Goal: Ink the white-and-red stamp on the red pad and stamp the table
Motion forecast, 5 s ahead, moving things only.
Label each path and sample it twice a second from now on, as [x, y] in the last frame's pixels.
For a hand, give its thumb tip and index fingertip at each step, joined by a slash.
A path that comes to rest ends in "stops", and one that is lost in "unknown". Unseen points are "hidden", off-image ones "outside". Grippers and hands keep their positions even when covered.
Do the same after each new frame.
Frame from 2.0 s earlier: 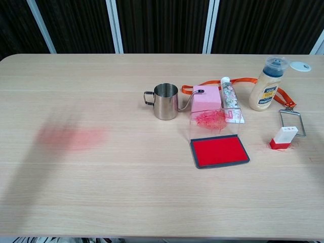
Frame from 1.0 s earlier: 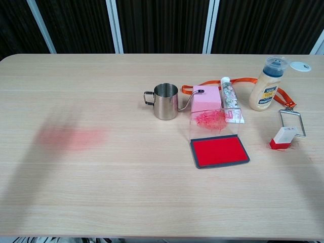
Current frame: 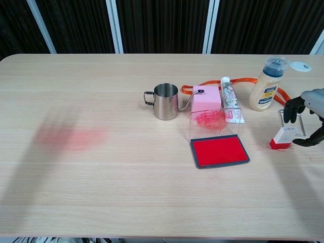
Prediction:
white-and-red stamp: [283, 138] [283, 138] [283, 138] [284, 138] [284, 139] [284, 136] [275, 136] [253, 141] [227, 142] [219, 143] [220, 143]
five-fingered robot hand: [293, 141]/[286, 122] [287, 142]/[282, 128] [282, 143]/[278, 132] [281, 142]/[278, 133] [281, 143]/[279, 134] [281, 140]/[279, 131] [271, 141]/[269, 132] [250, 147]/[246, 136] [223, 148]/[220, 137] [215, 148]/[213, 137] [216, 148]/[214, 138]

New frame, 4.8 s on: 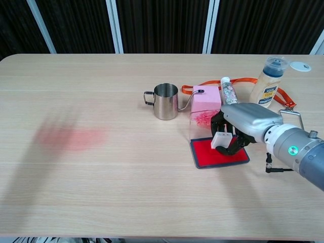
white-and-red stamp: [221, 143] [220, 143] [220, 143] [222, 144] [224, 145] [229, 140] [246, 130] [282, 128] [289, 134] [286, 139] [286, 141]
five-fingered robot hand: [217, 148]/[215, 138] [216, 148]/[214, 138] [216, 148]/[215, 137] [218, 149]/[216, 138] [219, 151]/[217, 140] [225, 145]/[224, 134] [243, 135]/[241, 124] [277, 133]/[276, 122] [285, 139]/[283, 129] [281, 143]/[280, 133] [282, 145]/[281, 135]

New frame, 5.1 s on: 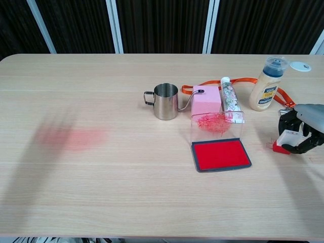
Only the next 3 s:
five-fingered robot hand: [282, 146]/[281, 136] [284, 147]/[282, 136] [285, 147]/[284, 137] [286, 148]/[284, 138] [287, 150]/[282, 138] [290, 157]/[277, 128] [293, 160]/[275, 114]

